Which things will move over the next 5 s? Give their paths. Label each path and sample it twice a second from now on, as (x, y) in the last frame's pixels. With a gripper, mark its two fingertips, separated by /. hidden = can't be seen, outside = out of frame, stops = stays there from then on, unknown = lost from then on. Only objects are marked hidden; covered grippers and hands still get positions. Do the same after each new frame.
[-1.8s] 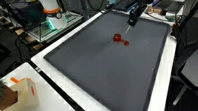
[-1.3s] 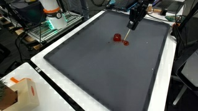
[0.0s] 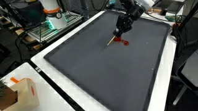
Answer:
wooden stick: (112, 40) (109, 40) (108, 42) (108, 42) (111, 42) (115, 39) (119, 35) (121, 30) (121, 26) (121, 22) (120, 21)
gripper: (115, 36)/(116, 36) (113, 37)/(114, 37) (111, 38)/(112, 39) (112, 38)/(113, 39) (114, 38)/(115, 38) (118, 36)/(119, 36) (122, 32)/(122, 32) (123, 27)/(124, 26) (123, 23)/(124, 22) (122, 19)/(123, 18) (122, 18)/(123, 17)

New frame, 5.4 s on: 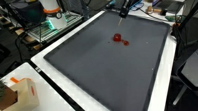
wooden stick: (120, 21) (120, 21) (121, 21) (120, 24) (118, 28) (117, 31) (117, 33) (117, 36) (117, 36) (117, 36) (118, 36)
gripper: (122, 18)/(123, 16) (122, 18)/(123, 16) (123, 18)/(123, 16) (122, 21)/(123, 19) (119, 26)/(120, 25) (119, 29)/(119, 28) (119, 32)/(119, 31) (117, 34)/(117, 33) (116, 35)/(117, 34) (116, 35)/(117, 34) (118, 35)/(118, 34)

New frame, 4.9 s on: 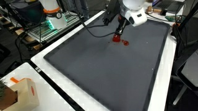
wooden stick: (118, 36) (120, 34) (122, 30) (124, 26) (123, 23) (123, 23) (123, 22) (123, 21) (122, 25) (120, 29) (118, 33)
gripper: (117, 35)/(118, 34) (120, 33)/(121, 31) (124, 28)/(124, 26) (125, 23)/(125, 21) (124, 20)/(125, 18) (124, 19)/(125, 18) (124, 19)/(124, 17) (122, 17)/(122, 15) (123, 18)/(122, 16) (122, 23)/(122, 21) (121, 25)/(121, 23)

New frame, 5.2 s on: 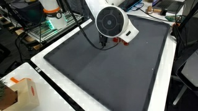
wooden stick: (117, 34) hidden hidden hidden hidden (124, 35) (126, 32) (127, 33) (127, 34) (127, 34) (127, 36)
gripper: (121, 26)/(121, 24) (122, 29)/(122, 27) (123, 30)/(123, 28) (124, 30)/(124, 28) (126, 30)/(126, 28) (125, 29)/(125, 27) (126, 29)/(126, 27) (128, 31)/(128, 29) (128, 32)/(128, 30) (128, 32)/(128, 30) (129, 33)/(129, 31)

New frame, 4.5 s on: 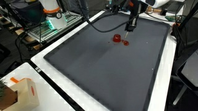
wooden stick: (127, 34) (127, 36) (124, 39) (119, 40) (114, 39) (112, 40) (112, 40) (113, 41) (113, 42) (116, 43) (119, 44)
gripper: (128, 32)/(128, 30) (129, 33)/(129, 32) (128, 34)/(129, 33) (122, 35)/(123, 35) (116, 35)/(116, 35) (115, 35)/(116, 36) (116, 36)/(117, 36) (116, 37)/(117, 37) (117, 38)/(117, 39) (118, 39)/(119, 39) (123, 41)/(123, 41)

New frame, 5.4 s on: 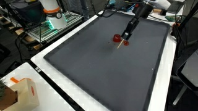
wooden stick: (121, 43) (122, 39) (123, 34) (123, 31) (123, 30) (123, 30) (123, 30) (123, 31) (120, 34) (116, 36) (114, 36)
gripper: (124, 39)/(125, 39) (124, 35)/(125, 34) (125, 31)/(125, 30) (125, 28)/(125, 27) (124, 27)/(125, 26) (124, 27)/(125, 26) (124, 27)/(125, 26) (124, 27)/(125, 26) (121, 32)/(121, 30) (116, 34)/(117, 33) (114, 34)/(114, 33)

